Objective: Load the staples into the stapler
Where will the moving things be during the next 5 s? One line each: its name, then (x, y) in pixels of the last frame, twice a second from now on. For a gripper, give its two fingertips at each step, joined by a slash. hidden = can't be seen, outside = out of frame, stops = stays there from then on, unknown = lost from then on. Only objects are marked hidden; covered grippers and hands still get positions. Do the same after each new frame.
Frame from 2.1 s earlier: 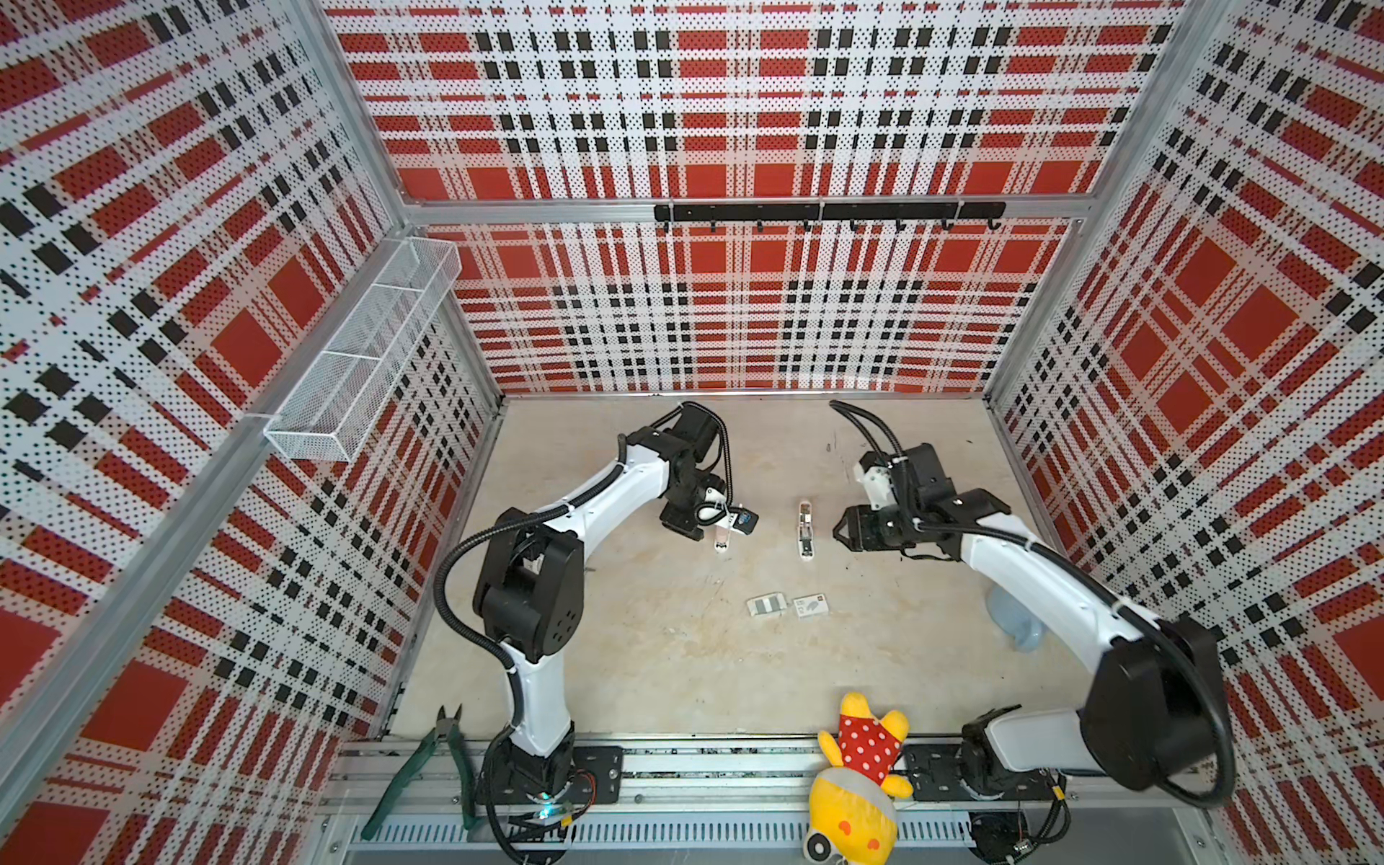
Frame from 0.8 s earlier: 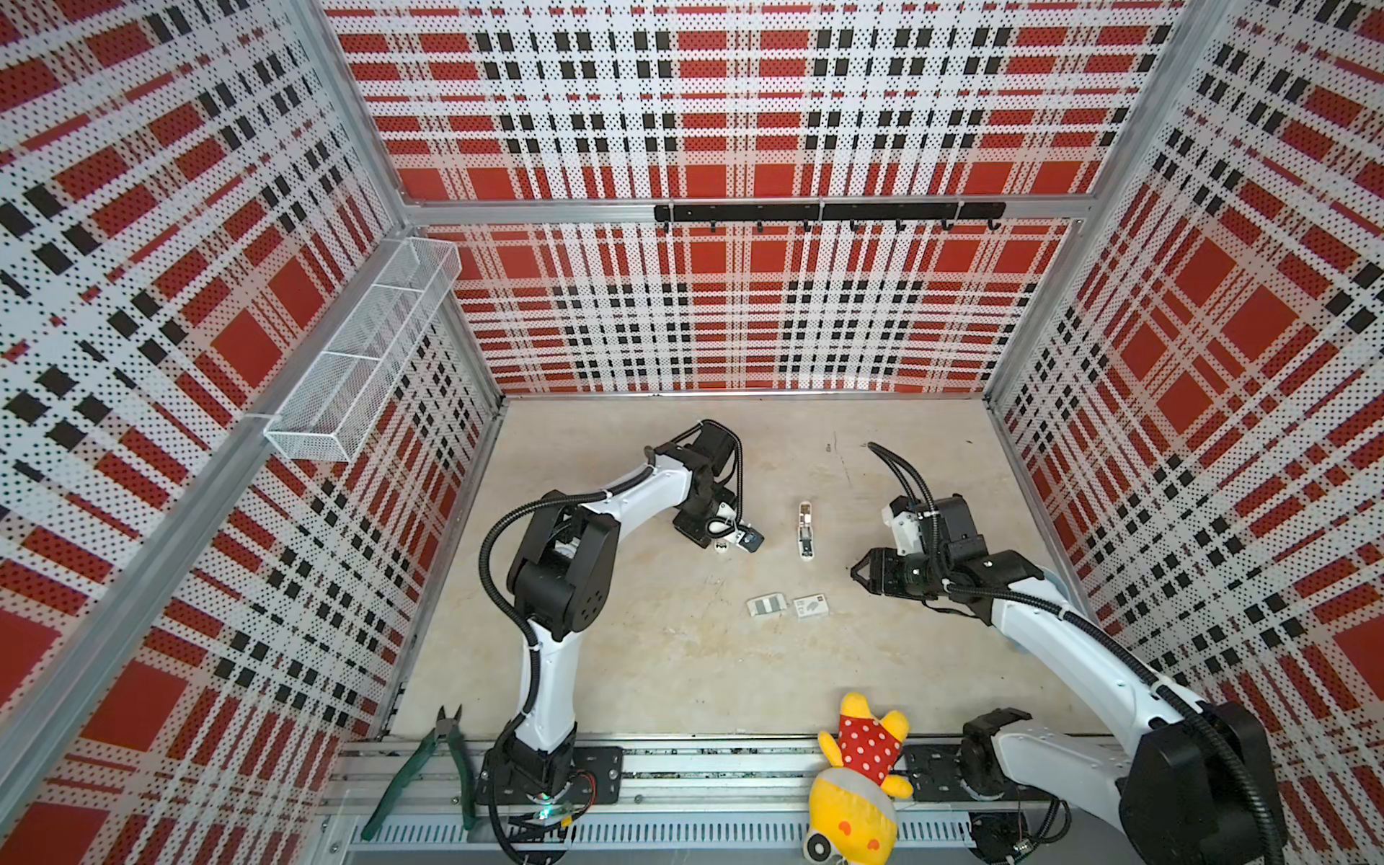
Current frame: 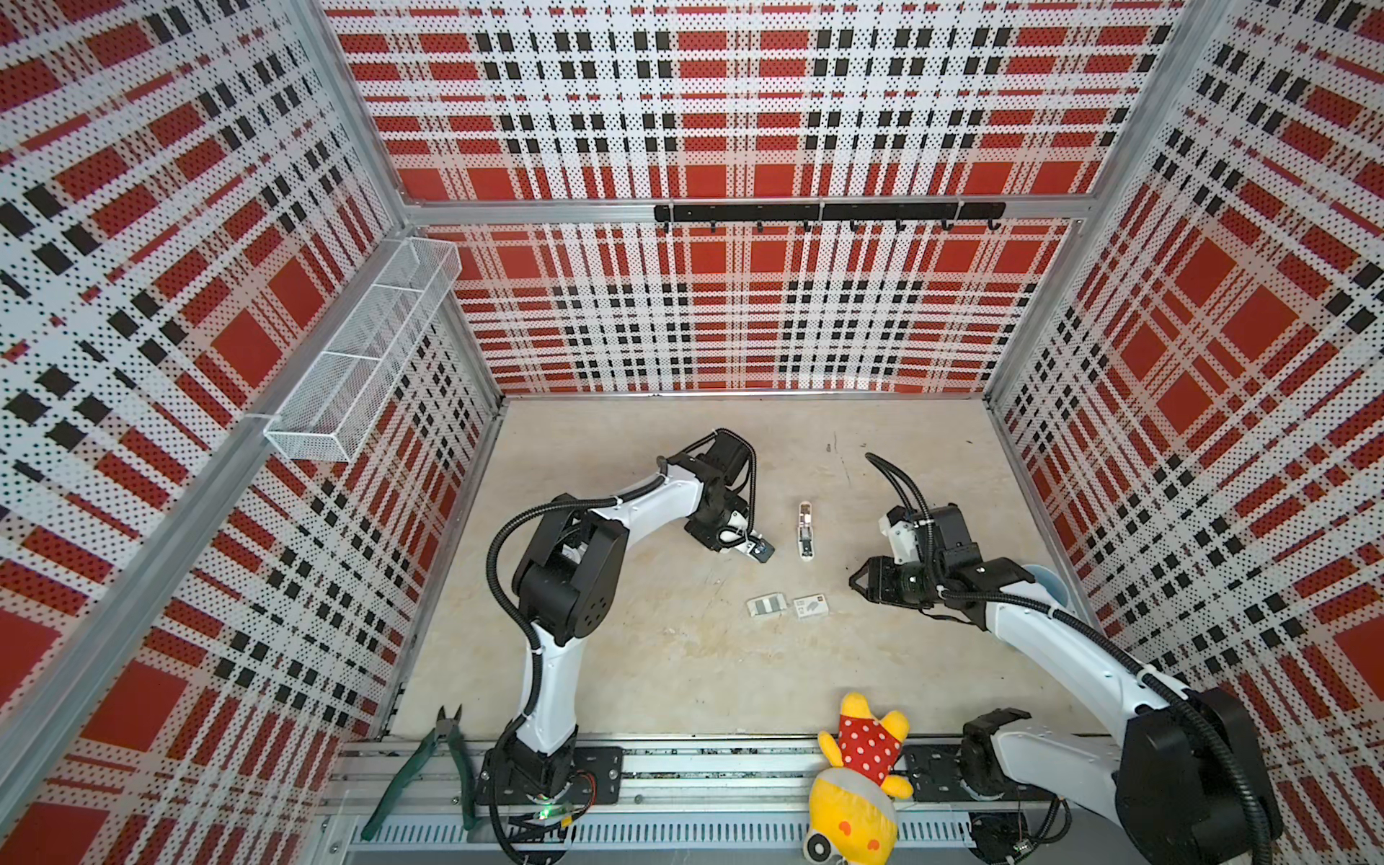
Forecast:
small pink and white stapler: hidden hidden hidden hidden hidden hidden (750, 533) (763, 529) (778, 521) (786, 520) (794, 523)
robot's left gripper: (733, 526)/(719, 543) (725, 536)/(708, 555) (728, 529)/(712, 546) (724, 532)/(716, 540) (733, 522)/(725, 530) (750, 523)/(745, 534) (761, 521)/(759, 533) (770, 522)/(769, 534) (795, 495)/(796, 507) (790, 474)/(794, 484) (806, 489)/(807, 498)
robot's right gripper: (851, 582)/(870, 586) (850, 579)/(869, 582) (850, 578)/(868, 582) (848, 579)/(865, 582) (843, 571)/(859, 575) (812, 540)/(823, 544) (783, 530)/(792, 534) (779, 535)/(787, 539) (773, 537)/(782, 541) (805, 546)/(819, 549) (813, 530)/(826, 520)

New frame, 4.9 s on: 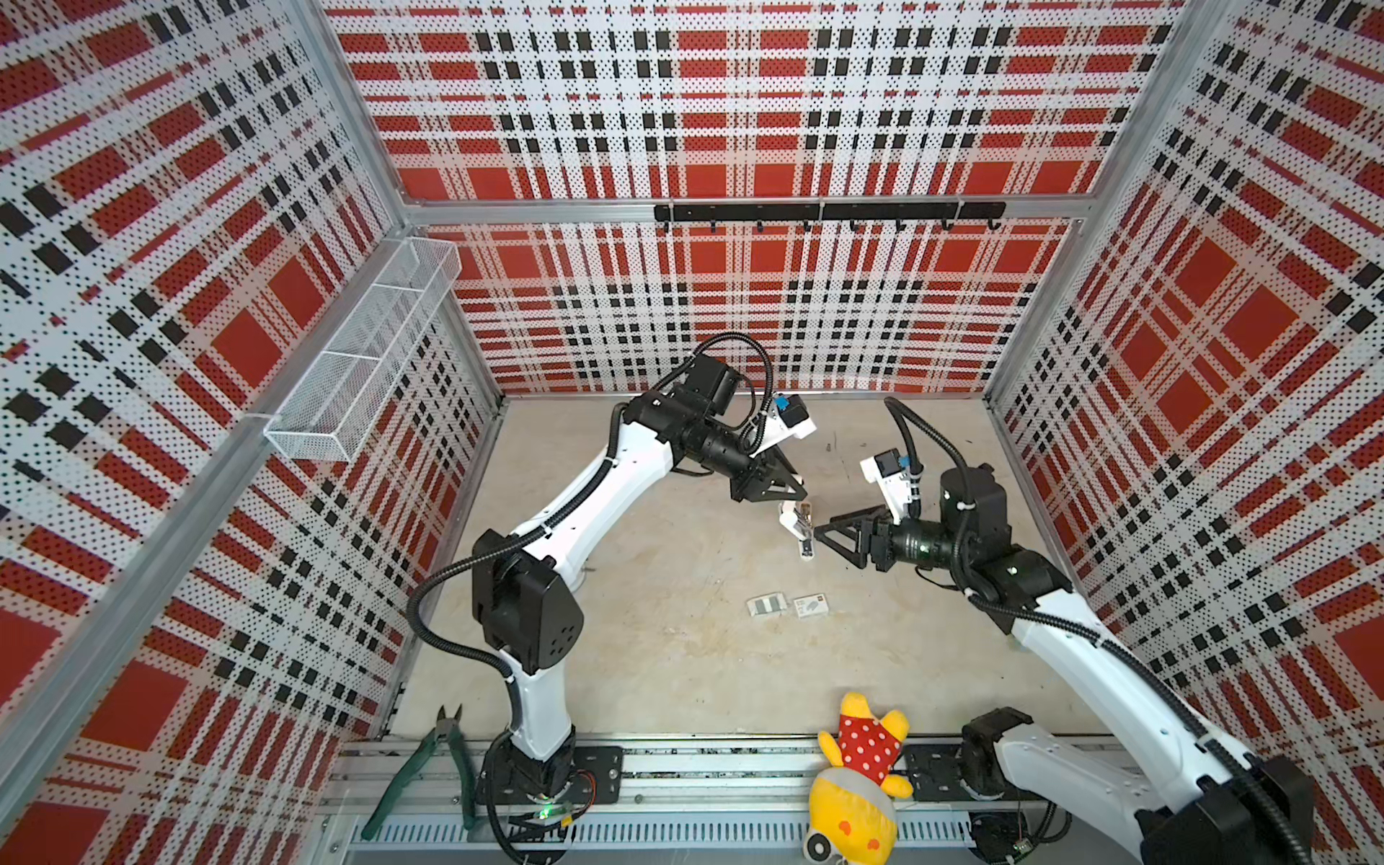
small pink and white stapler: (792, 519) (802, 532) (809, 536) (808, 533) (807, 525) (805, 519) (761, 525) (748, 536) stops
robot's left gripper: (802, 487)/(804, 495) (815, 501)/(815, 509) (822, 498)/(822, 506) (822, 499)/(822, 506) (816, 490)/(818, 507) (735, 439)/(749, 456) (666, 400)/(695, 410) (663, 408)/(693, 417) stops
robot's right gripper: (816, 534)/(830, 525) (810, 530)/(817, 519) (799, 532)/(805, 525) (797, 529)/(799, 524) (796, 525)/(799, 521) (791, 525)/(799, 523) (750, 529)/(761, 528) (732, 540)/(744, 539) (735, 533)/(748, 532) stops

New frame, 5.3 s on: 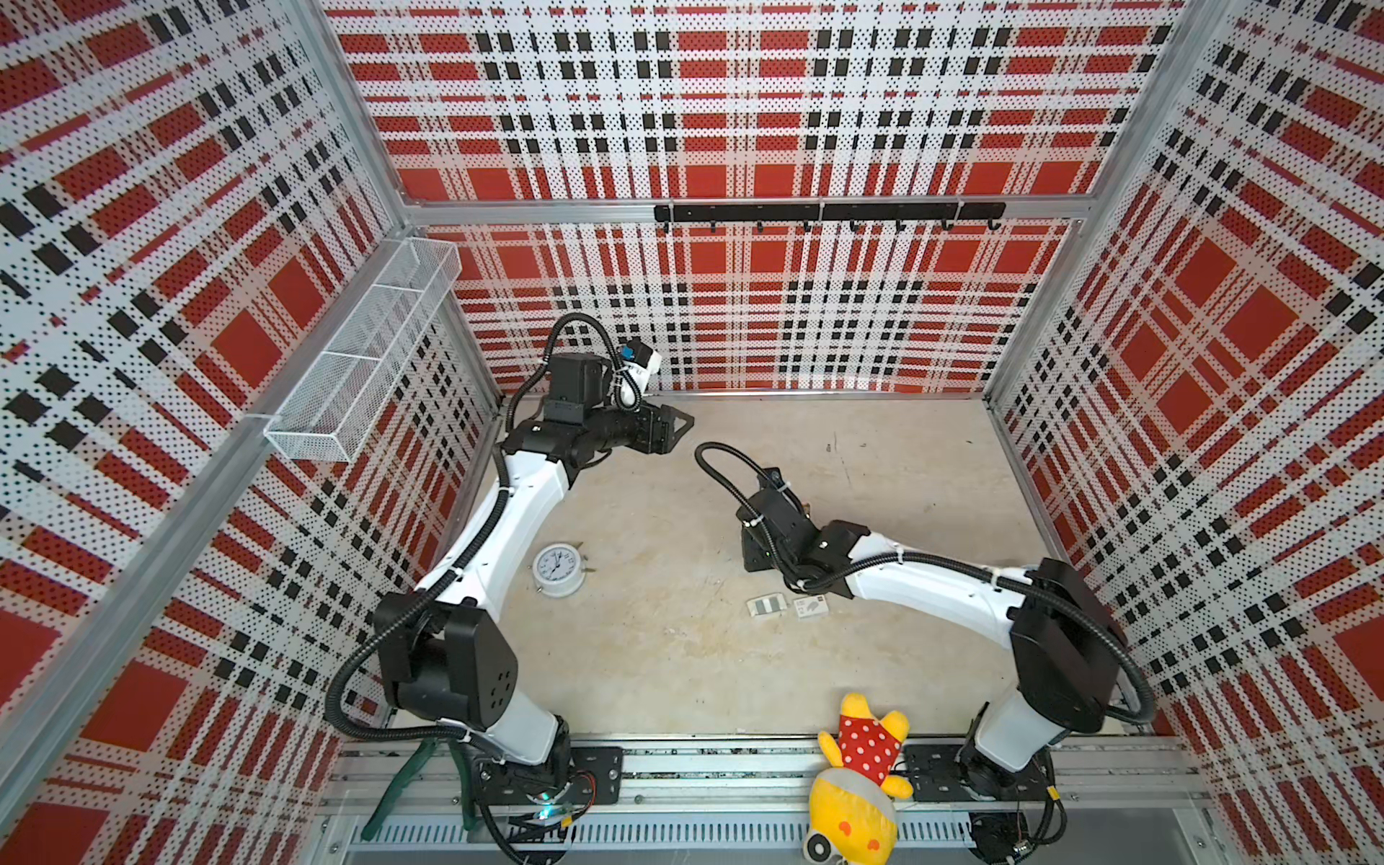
robot's right gripper: (751, 535)/(767, 533) (766, 592)/(778, 589) (761, 600)/(771, 597) stops

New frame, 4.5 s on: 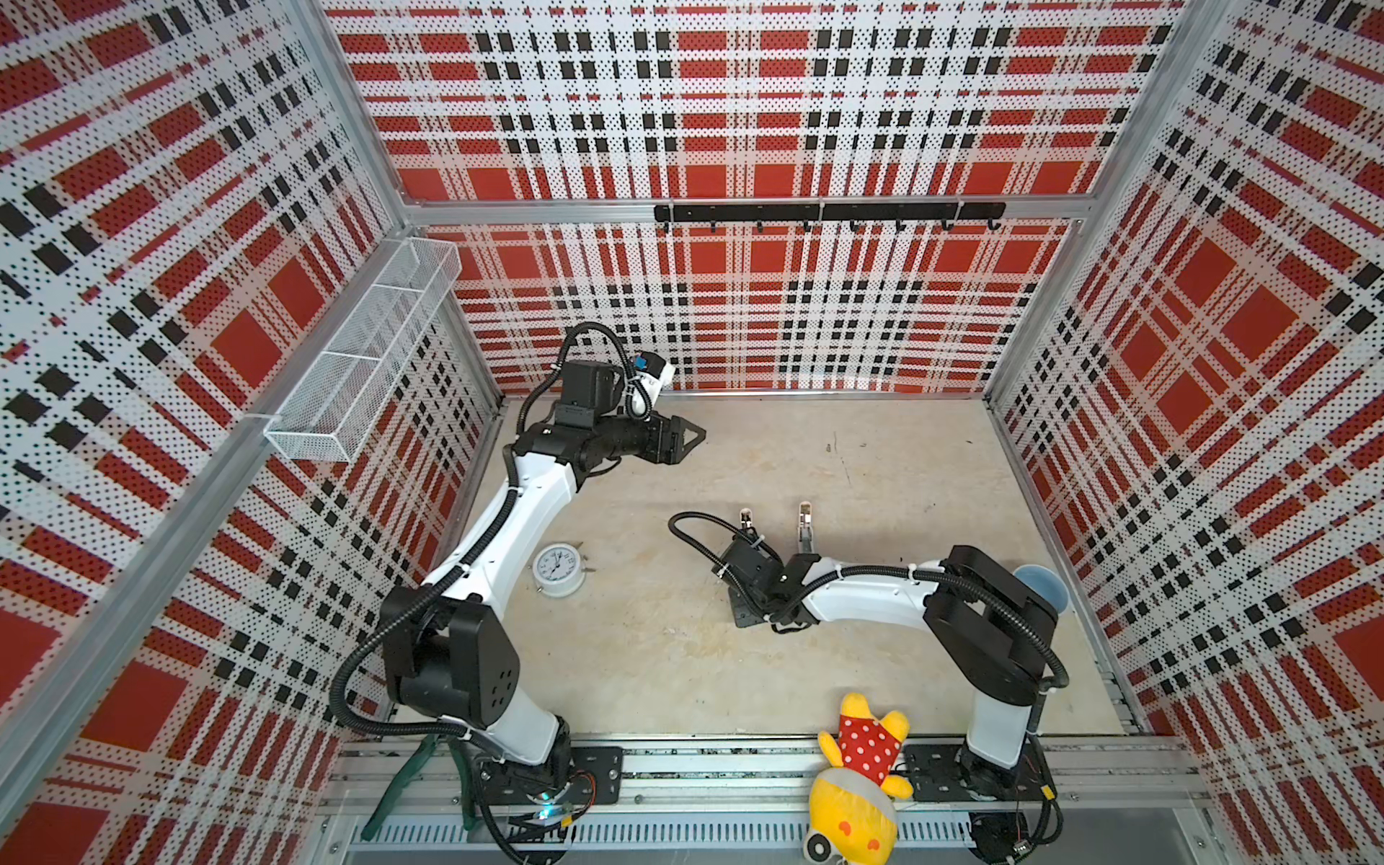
robot's right gripper: (750, 601)/(755, 600) (757, 600)/(762, 599) (755, 594)/(760, 593) (754, 585)/(759, 583) (764, 555)/(769, 554) (785, 528)/(790, 527) (803, 529)/(808, 529) stops

